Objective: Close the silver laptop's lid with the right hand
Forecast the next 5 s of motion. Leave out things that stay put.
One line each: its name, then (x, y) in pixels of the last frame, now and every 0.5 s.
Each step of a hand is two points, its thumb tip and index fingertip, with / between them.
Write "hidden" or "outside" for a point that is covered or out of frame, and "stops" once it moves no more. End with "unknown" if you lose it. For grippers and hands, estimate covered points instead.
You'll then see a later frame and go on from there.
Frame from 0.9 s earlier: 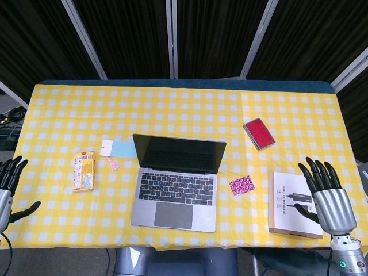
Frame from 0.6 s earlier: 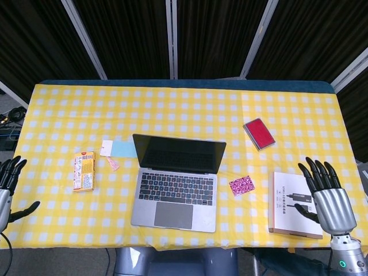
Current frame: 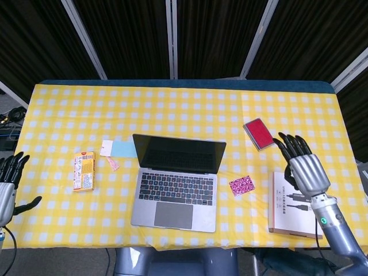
silver laptop: (177, 182) (177, 182) (177, 182) (176, 185) (175, 191) (174, 199) stops
right robot hand: (286, 172)/(273, 139) (245, 150)/(227, 127) (218, 147)/(199, 129) (207, 152)/(189, 134) (206, 161)/(185, 146) (203, 184)/(180, 174) (205, 207)/(185, 198) (207, 219)/(188, 213) (209, 223)/(191, 221) (209, 224)/(191, 222) (216, 209)/(196, 199)

